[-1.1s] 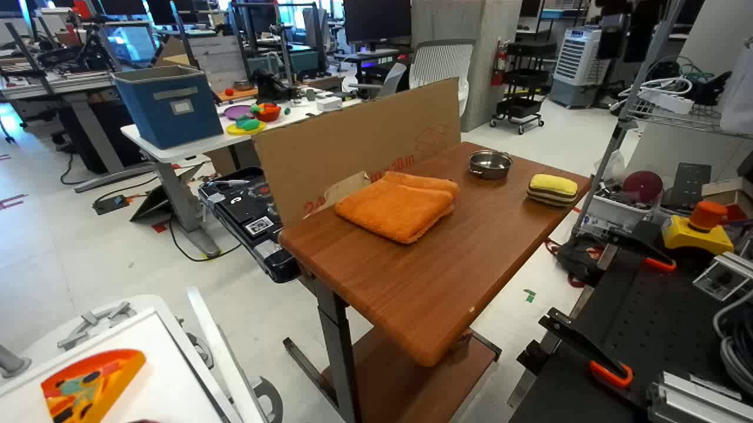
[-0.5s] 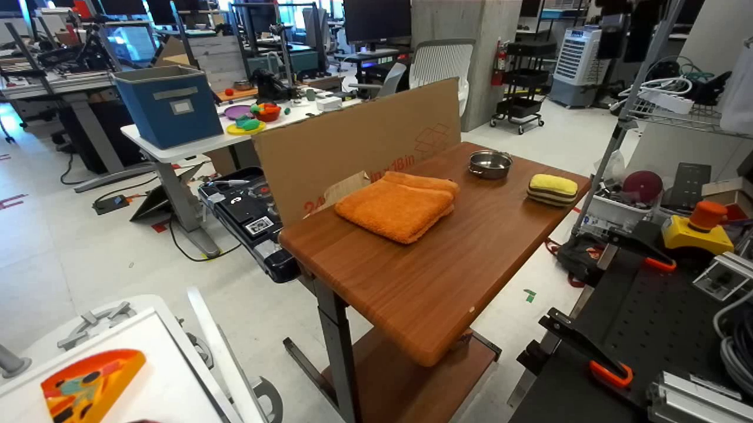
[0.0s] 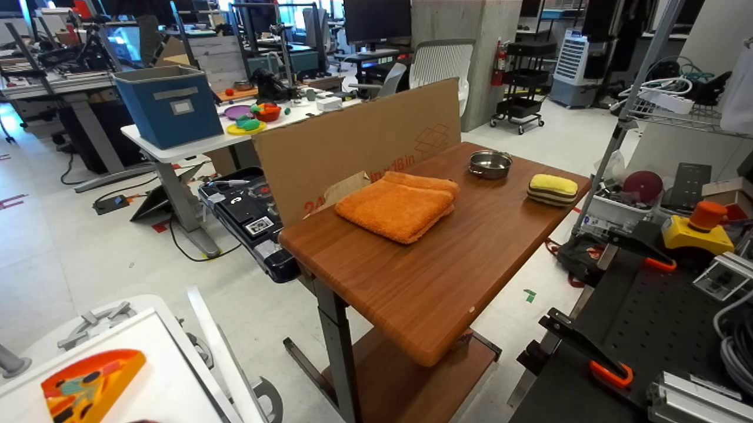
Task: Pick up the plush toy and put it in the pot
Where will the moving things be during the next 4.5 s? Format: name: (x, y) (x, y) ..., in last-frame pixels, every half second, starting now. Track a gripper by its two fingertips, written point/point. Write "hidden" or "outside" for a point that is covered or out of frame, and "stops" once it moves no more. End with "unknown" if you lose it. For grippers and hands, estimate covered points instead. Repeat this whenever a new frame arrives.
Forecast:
yellow and brown plush toy: (552, 190) (552, 190) (552, 190) (552, 190) (552, 189) (540, 163) (524, 133) (511, 144) (498, 154) (491, 160)
black robot gripper: outside (568, 127)/(591, 112) (565, 144)/(584, 129) (560, 170)/(574, 154) (554, 196)/(564, 180) (541, 176)/(549, 160) (524, 145)/(533, 129) (508, 153)/(519, 140) (493, 162)/(504, 150) (485, 167)/(497, 155)

